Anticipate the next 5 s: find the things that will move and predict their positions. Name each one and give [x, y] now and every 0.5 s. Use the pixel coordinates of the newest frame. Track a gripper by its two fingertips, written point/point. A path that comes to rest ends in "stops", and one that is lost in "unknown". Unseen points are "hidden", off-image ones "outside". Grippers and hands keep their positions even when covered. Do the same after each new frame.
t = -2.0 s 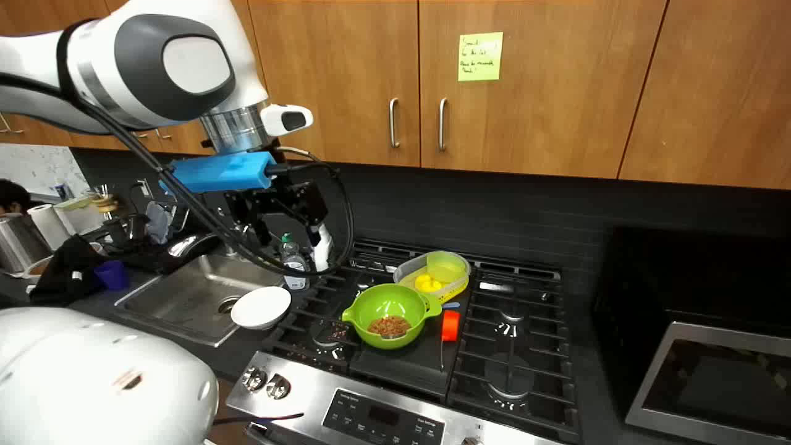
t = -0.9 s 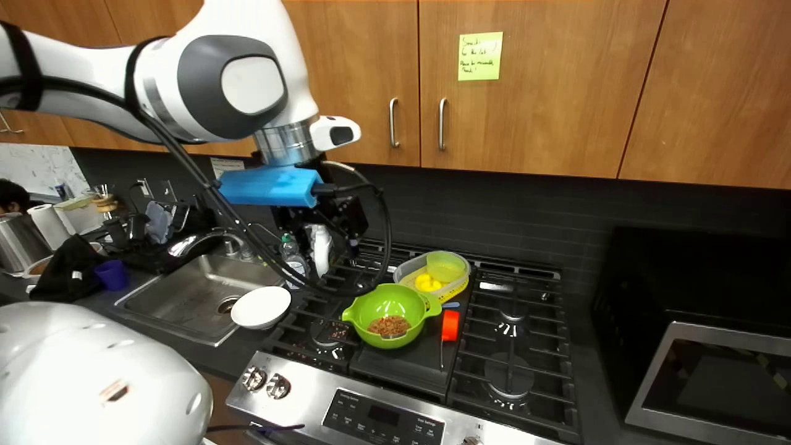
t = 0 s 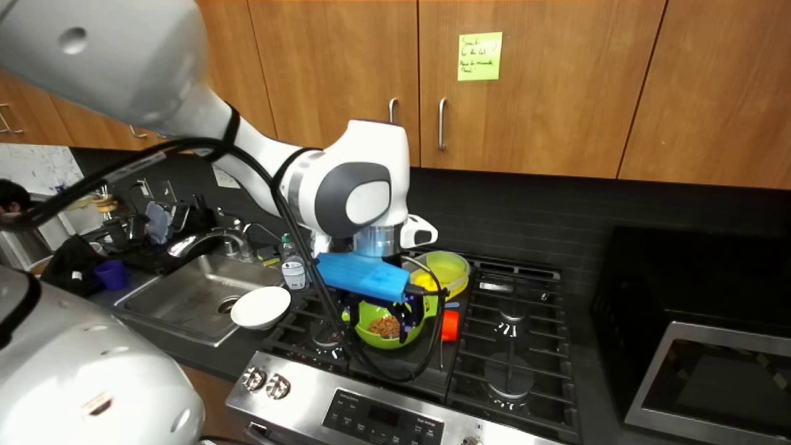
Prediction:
gripper: [403, 339]/[358, 326] [407, 347]/[362, 334] [407, 347]/[362, 334] [411, 346]/[368, 333] [425, 357]/[384, 346] [438, 358]/[398, 348] [439, 357]/[398, 347] [439, 341]/[400, 331] [446, 372]/[407, 360] [447, 383]/[406, 371] [447, 383]/[406, 371]

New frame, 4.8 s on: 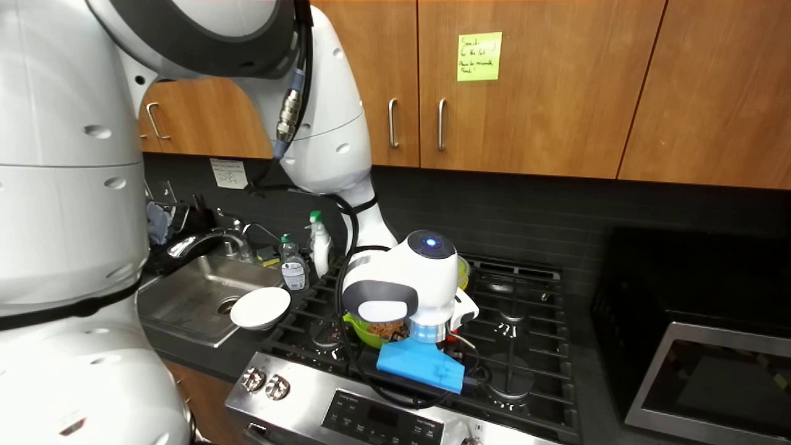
gripper: [447, 383]/[406, 371] [446, 383]/[406, 371] [453, 367]/[413, 356] [452, 371]/[413, 360] [441, 365]/[403, 357] [449, 370]/[411, 364] [447, 370]/[409, 366] [439, 373]/[407, 371] [438, 376]/[418, 374] [444, 372]/[408, 369] [446, 360]/[416, 358]

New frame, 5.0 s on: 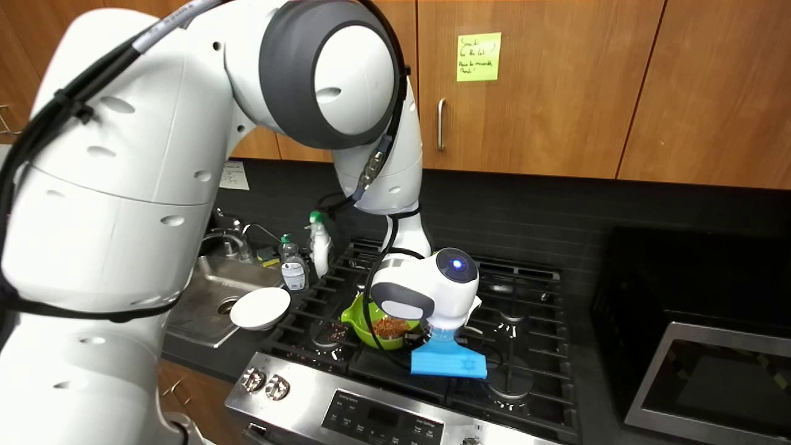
red measuring cup with metal handle: hidden hidden hidden hidden [460, 330] [457, 314] [438, 313] [424, 310] [412, 311] [400, 323] [396, 330]
gripper: [446, 360]/[416, 358] [439, 362]/[431, 362] [436, 361]/[434, 361] [435, 365]/[434, 364] [441, 361]/[439, 361] [440, 346]/[438, 346] [420, 353]/[418, 352] [409, 347]/[407, 347] [403, 349]/[402, 349] [394, 367]/[392, 367] [393, 378]/[391, 379]

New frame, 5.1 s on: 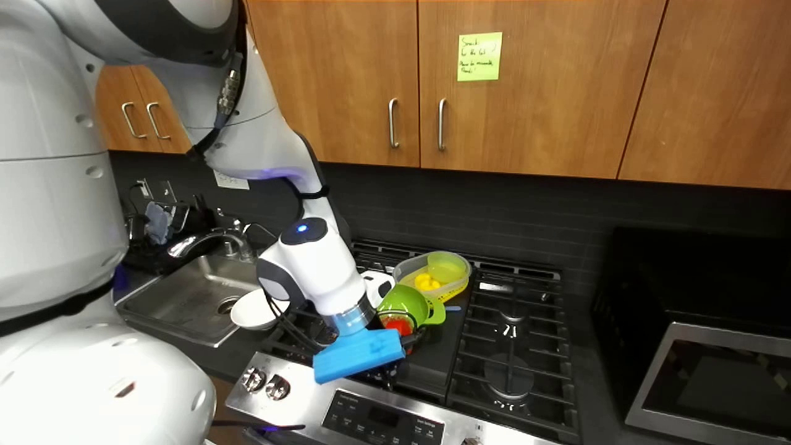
red measuring cup with metal handle: [395, 331] [388, 334] [384, 326] [377, 306] [388, 298] [393, 297] hidden hidden hidden hidden [414, 304]
gripper: [392, 381]/[390, 382] [381, 385]/[379, 385] [379, 375]/[377, 376] [375, 350]/[373, 351] [386, 337]/[384, 338] [392, 337]/[390, 338] [393, 338]/[391, 338] [393, 348]/[391, 349] [397, 346]/[395, 347] [406, 339]/[405, 340] [416, 332]/[415, 333]

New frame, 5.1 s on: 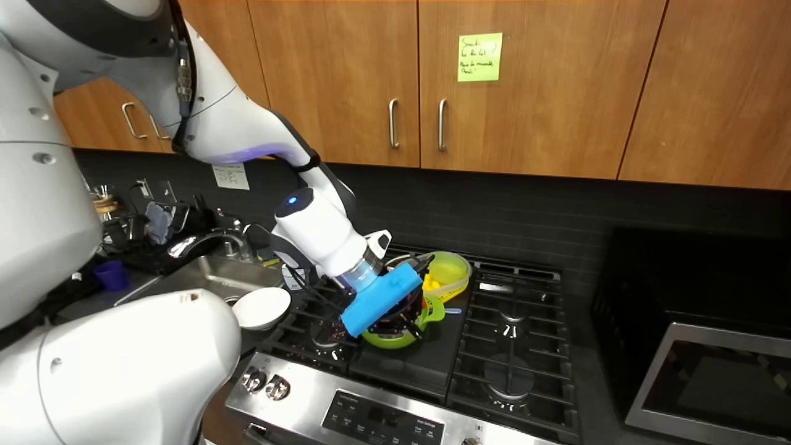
red measuring cup with metal handle: [414, 304] [422, 304] [413, 289] [403, 300] [399, 325] [396, 331] [392, 324] [394, 308] [411, 308] [428, 317] [431, 315]
gripper: [418, 332]/[417, 333] [433, 331]/[431, 332] [425, 312]/[424, 313] [413, 323]/[412, 325] [412, 349]/[411, 350] [405, 361]/[404, 362] [399, 347]/[398, 349] [400, 328]/[399, 329] [417, 331]/[415, 333] [436, 340]/[435, 342] [443, 334]/[441, 335]

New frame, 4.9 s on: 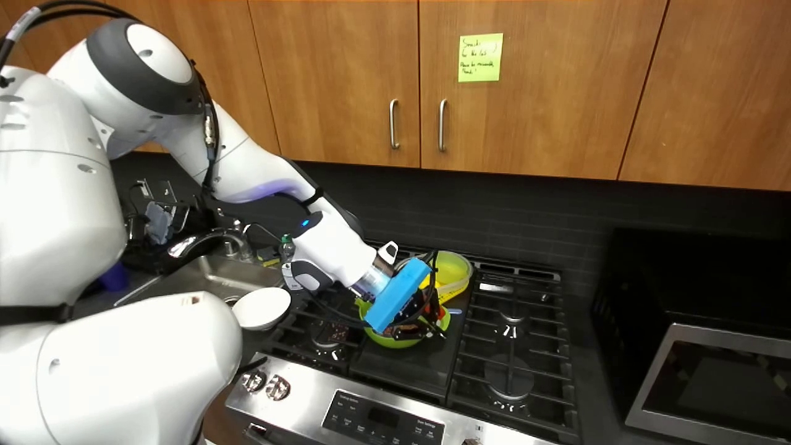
red measuring cup with metal handle: [433, 315] [421, 311] [410, 307] [409, 308] [406, 328] [403, 334] hidden hidden hidden hidden hidden
gripper: [443, 335]/[441, 336] [429, 325]/[428, 326] [422, 322]/[421, 323] [421, 322]/[420, 323] [416, 357]/[415, 358] [414, 361]/[413, 363] [411, 349]/[410, 350] [392, 315]/[391, 316] [386, 297]/[385, 299] [358, 328]/[357, 330] [349, 323]/[347, 324]

